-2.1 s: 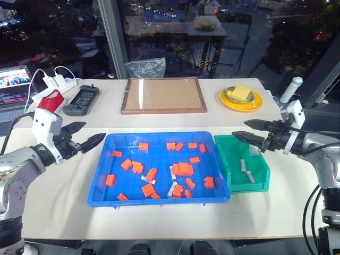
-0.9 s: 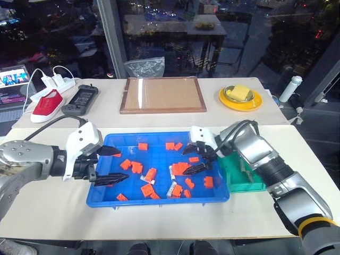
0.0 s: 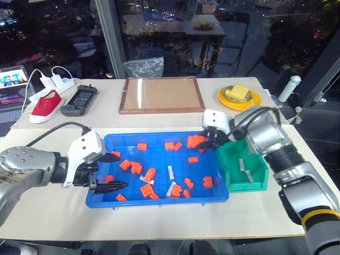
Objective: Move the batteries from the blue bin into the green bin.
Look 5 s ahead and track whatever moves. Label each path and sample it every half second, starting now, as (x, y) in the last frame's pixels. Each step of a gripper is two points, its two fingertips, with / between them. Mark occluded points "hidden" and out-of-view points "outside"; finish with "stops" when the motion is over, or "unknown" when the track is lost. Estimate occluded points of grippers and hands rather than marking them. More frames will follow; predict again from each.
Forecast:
large orange block cluster: (197, 141) (194, 151) hidden hidden (194, 151) stops
white battery: (171, 173) (171, 173) (171, 173) (170, 176) (169, 179) (175, 169) (185, 151) (209, 140) (228, 149) (232, 149) hidden
left gripper: (121, 159)/(129, 184) (123, 161)/(130, 186) (124, 160)/(131, 186) (123, 161)/(130, 186) (122, 161)/(129, 186) (126, 157)/(133, 183) (132, 150)/(140, 175) (138, 147)/(145, 172) (144, 147)/(149, 172) (136, 149)/(141, 174) (129, 154)/(134, 179)
right gripper: (195, 135)/(195, 147) (189, 129)/(188, 149) (167, 154)/(168, 175) (170, 158)/(171, 178) (171, 162)/(173, 182) (177, 156)/(178, 172) (188, 145)/(187, 154) (212, 138)/(211, 143) (231, 147)/(229, 152) (226, 132)/(225, 152) (186, 154)/(191, 178)

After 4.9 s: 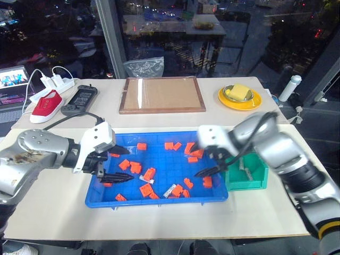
white battery: (170, 191) (170, 191) (170, 191) (169, 191) (166, 190) (160, 192) (158, 192) (158, 192) (157, 195) (160, 192) (165, 188)
orange block: (177, 191) (177, 191) (178, 190) (178, 189) (173, 181) (167, 179) (166, 178) (166, 178) (165, 181) (170, 182) (177, 182)
small orange block: (174, 197) (174, 197) (175, 197) (176, 197) (176, 186) (179, 166) (179, 165) hidden hidden hidden hidden
left gripper: (130, 152)/(134, 177) (126, 161)/(130, 186) (126, 162)/(130, 187) (126, 162)/(130, 188) (126, 161)/(130, 186) (126, 160)/(130, 186) (126, 160)/(130, 185) (125, 161)/(129, 187) (122, 162)/(126, 188) stops
right gripper: (189, 151)/(194, 176) (173, 165)/(178, 188) (173, 170)/(178, 192) (172, 175)/(178, 197) (175, 172)/(178, 185) (180, 160)/(181, 165) (172, 161)/(175, 181) (160, 170)/(165, 194) (156, 177)/(160, 201) (160, 181)/(162, 198) (166, 183)/(167, 190)

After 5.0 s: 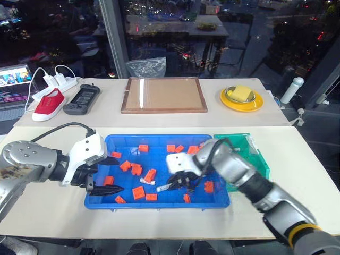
white battery: (165, 188) (210, 145) (233, 147) (226, 156) hidden (226, 156) (226, 156) (226, 156) hidden hidden (226, 156)
orange block: (148, 176) (148, 176) (148, 176) (148, 176) (148, 176) (148, 176) (148, 176) (151, 168) (169, 157) hidden hidden
left gripper: (120, 163)/(124, 189) (126, 159)/(130, 185) (131, 156)/(134, 181) (126, 153)/(130, 177) (106, 159)/(114, 184) (107, 161)/(115, 186) (108, 165)/(115, 190) (109, 165)/(116, 190) (112, 165)/(118, 190) (110, 168)/(116, 193) (108, 169)/(114, 194)
right gripper: (166, 183)/(167, 190) (215, 142)/(214, 148) (237, 146)/(236, 151) (222, 111)/(216, 132) (157, 154)/(157, 178) (144, 159)/(144, 183) (145, 164)/(146, 184) (150, 161)/(148, 175) (168, 152)/(165, 162) (151, 155)/(150, 175) (142, 166)/(140, 185)

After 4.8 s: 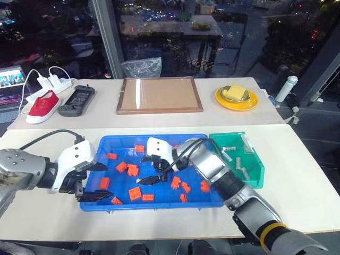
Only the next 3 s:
white battery: (145, 182) (142, 183) (157, 159) (221, 142) (231, 145) (229, 150) (229, 150)
left gripper: (108, 168)/(114, 194) (107, 169)/(113, 194) (119, 154)/(125, 180) (138, 138)/(143, 164) (139, 124)/(147, 148) (121, 113)/(135, 133) (97, 108)/(117, 123)
right gripper: (140, 161)/(137, 183) (144, 172)/(143, 189) (161, 156)/(160, 162) (226, 140)/(224, 145) (244, 126)/(238, 140) (247, 117)/(236, 134) (246, 115)/(232, 128)

